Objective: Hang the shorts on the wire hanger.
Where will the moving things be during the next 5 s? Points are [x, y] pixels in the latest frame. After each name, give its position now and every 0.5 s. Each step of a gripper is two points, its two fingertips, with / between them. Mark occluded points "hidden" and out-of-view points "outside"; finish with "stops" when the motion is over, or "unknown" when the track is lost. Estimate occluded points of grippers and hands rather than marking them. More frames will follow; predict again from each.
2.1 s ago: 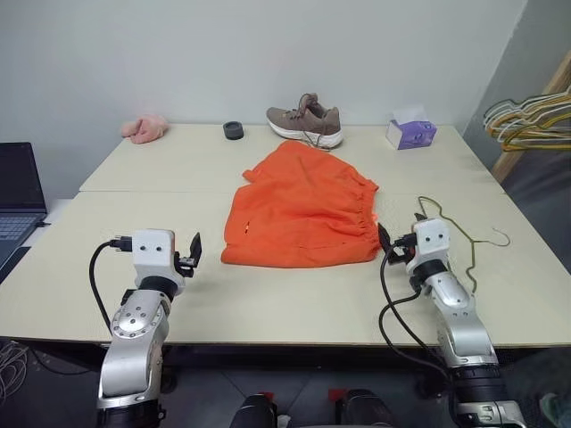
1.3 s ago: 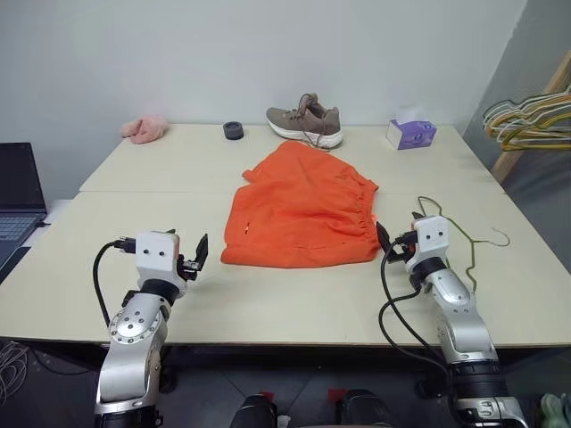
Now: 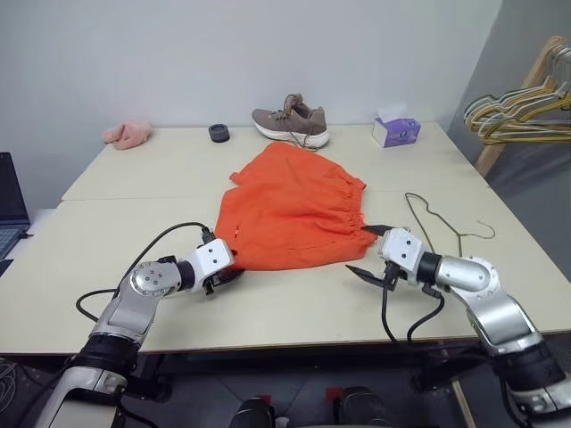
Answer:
orange shorts: [291, 212] [282, 210] [280, 227] [283, 255] [285, 273] [283, 277] [280, 277] [271, 276] [273, 276] [271, 274] [269, 272]
green wire hanger: [445, 234] [433, 229] [433, 229] [433, 229] [435, 230] [436, 231] [433, 230] [422, 228] [418, 232] [379, 226] [340, 220]
left gripper: [237, 252]/[245, 269] [239, 259]/[243, 261] [226, 296]/[229, 299] [228, 338]/[233, 346] [233, 353]/[237, 383] [236, 304]/[246, 352] [241, 227]/[265, 258] [255, 231]/[271, 269] [258, 230]/[274, 268] [250, 231]/[267, 265] [243, 232]/[261, 261]
right gripper: [345, 265]/[360, 228] [346, 251]/[344, 222] [357, 262]/[356, 253] [366, 294]/[365, 288] [375, 325]/[361, 303] [381, 302]/[370, 265] [384, 215]/[414, 200] [421, 225]/[442, 219] [427, 235]/[439, 228] [391, 221]/[399, 216] [354, 208]/[358, 204]

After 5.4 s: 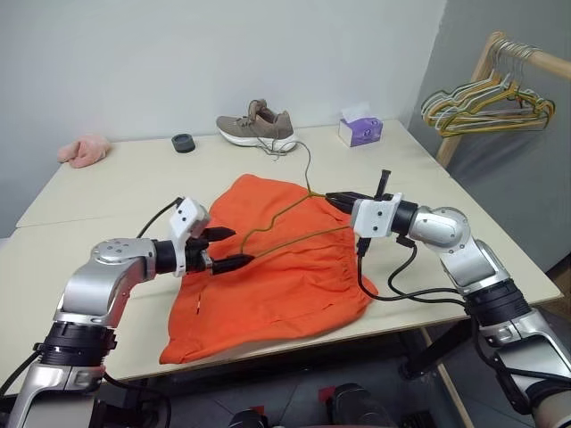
green wire hanger: [309, 215] [292, 224] [291, 225] [295, 239] [302, 257] [305, 266] [320, 269] [372, 256] [416, 243] [410, 240] [390, 243]
left gripper: [236, 233]/[255, 258] [261, 249]/[270, 263] [269, 261]/[272, 266] [266, 272]/[269, 277] [263, 286]/[267, 292] [266, 280]/[272, 293] [267, 272]/[275, 297] [259, 295]/[269, 320] [256, 312]/[269, 338] [259, 310]/[273, 337] [260, 309]/[275, 336]
right gripper: [325, 198]/[326, 194] [306, 207]/[307, 203] [305, 218]/[305, 208] [326, 254]/[325, 227] [351, 284]/[347, 251] [356, 286]/[355, 272] [369, 290]/[370, 287] [407, 296]/[408, 293] [433, 299]/[434, 296] [422, 295]/[424, 292] [410, 297]/[411, 294]

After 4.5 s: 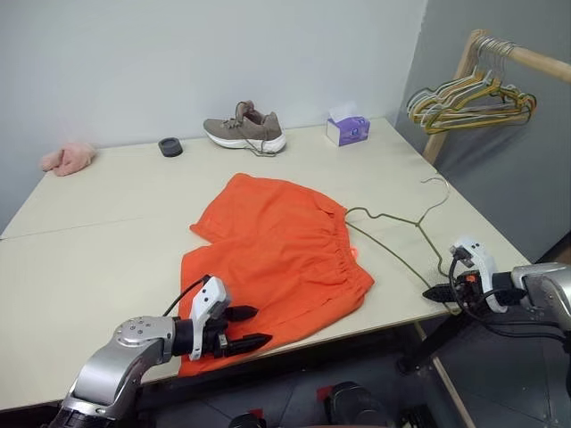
orange shorts: [269, 270] [268, 270] [264, 268] [260, 265] [255, 263] [251, 261] [250, 261] [245, 270] [241, 272] [238, 271] [236, 269]
green wire hanger: [410, 240] [390, 243] [371, 236] [353, 230] [340, 227] [327, 209] [300, 205] [279, 221] [271, 229] [263, 225] [253, 212]
left gripper: [259, 310]/[273, 337] [260, 309]/[275, 336] [262, 307]/[276, 334] [264, 305]/[277, 332] [266, 304]/[278, 330] [263, 291]/[278, 316] [232, 229]/[253, 256] [192, 188]/[210, 220] [213, 209]/[225, 238] [215, 223]/[223, 241] [213, 230]/[218, 240]
right gripper: [422, 295]/[424, 292] [410, 297]/[411, 294] [387, 288]/[389, 285] [364, 280]/[366, 276] [349, 276]/[351, 272] [330, 253]/[332, 250] [325, 249]/[327, 246] [320, 247]/[321, 243] [317, 246]/[317, 243] [310, 250]/[317, 240] [302, 256]/[316, 237]

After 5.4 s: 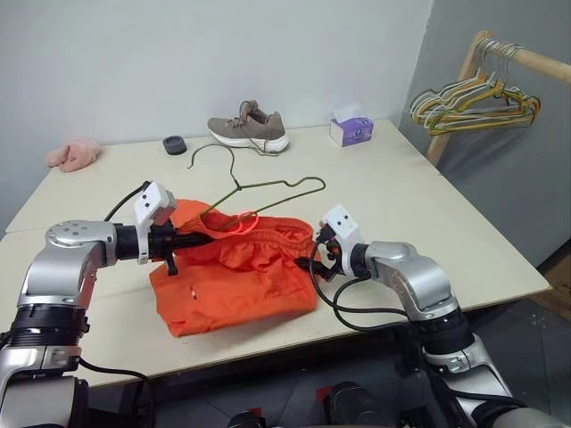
orange shorts: [234, 267] [244, 263] [255, 275] [255, 284] [255, 284] [255, 285] [260, 287] [269, 290] [271, 293] stops
green wire hanger: [244, 202] [238, 199] [232, 215] [229, 238] [228, 236] [232, 239] [250, 247] [267, 253] [273, 258] [280, 263] [285, 259]
left gripper: [211, 236]/[214, 240] [213, 240]/[217, 243] [209, 259]/[213, 262] [195, 278]/[200, 281] [192, 271]/[197, 274] [194, 273]/[198, 276] [212, 280]/[216, 283] [226, 283]/[230, 287] [230, 286]/[234, 290] [232, 289]/[236, 292] [239, 280]/[244, 286]
right gripper: [294, 260]/[316, 234] [311, 247]/[320, 234] [328, 231]/[330, 227] [332, 227]/[334, 223] [334, 225]/[335, 222] [329, 229]/[331, 225] [321, 235]/[323, 232] [340, 268]/[343, 239] [335, 277]/[335, 241] [328, 270]/[328, 263] [335, 268]/[335, 264]

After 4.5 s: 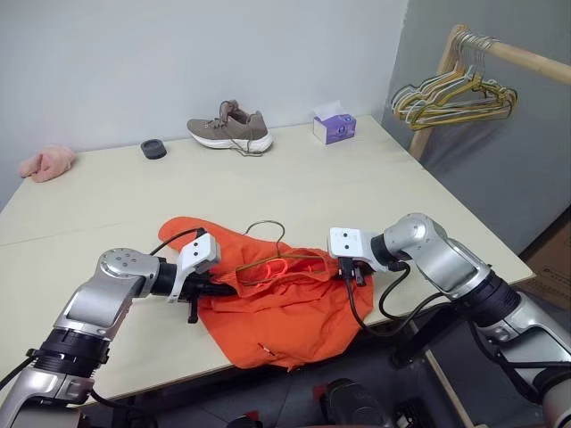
orange shorts: [273, 293] [274, 293] [295, 284] [363, 269] [429, 244] [478, 214] [503, 210] [504, 216] [507, 212] [504, 217] [513, 231]
green wire hanger: [280, 263] [285, 259] [314, 236] [410, 218] [497, 197] [552, 166] [569, 151] hidden hidden [567, 163] hidden
left gripper: [232, 289]/[236, 292] [239, 280]/[244, 286] [174, 212]/[192, 225] [256, 204]/[271, 221] [304, 190]/[317, 212] [325, 181]/[339, 207] [340, 188]/[354, 216] [355, 181]/[368, 212] [367, 172]/[381, 206] [376, 169]/[390, 202] [376, 168]/[389, 201]
right gripper: [328, 270]/[328, 263] [335, 268]/[335, 264] [352, 264]/[354, 260] [424, 261]/[426, 258] [494, 245]/[496, 242] [535, 213]/[537, 210] [550, 186]/[552, 182] [558, 187]/[559, 184] [558, 177]/[559, 174] [551, 184]/[552, 180] [557, 168]/[562, 162]

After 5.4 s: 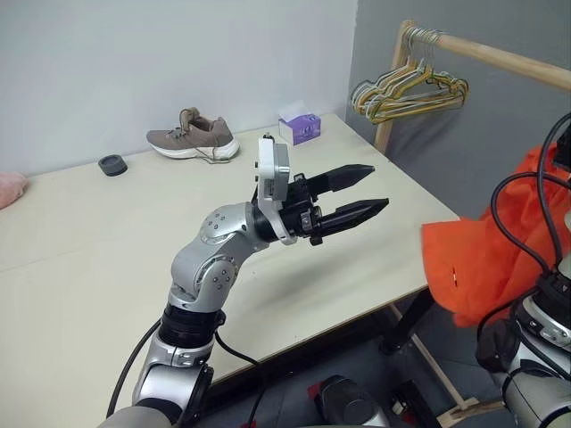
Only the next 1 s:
orange shorts: [519, 243] [515, 244] [540, 281]
left gripper: [376, 168]/[389, 201] [323, 160]/[342, 182] [183, 219]/[213, 222]
right gripper: [562, 156]/[569, 147] [471, 142]/[516, 133] [350, 198]/[385, 184]

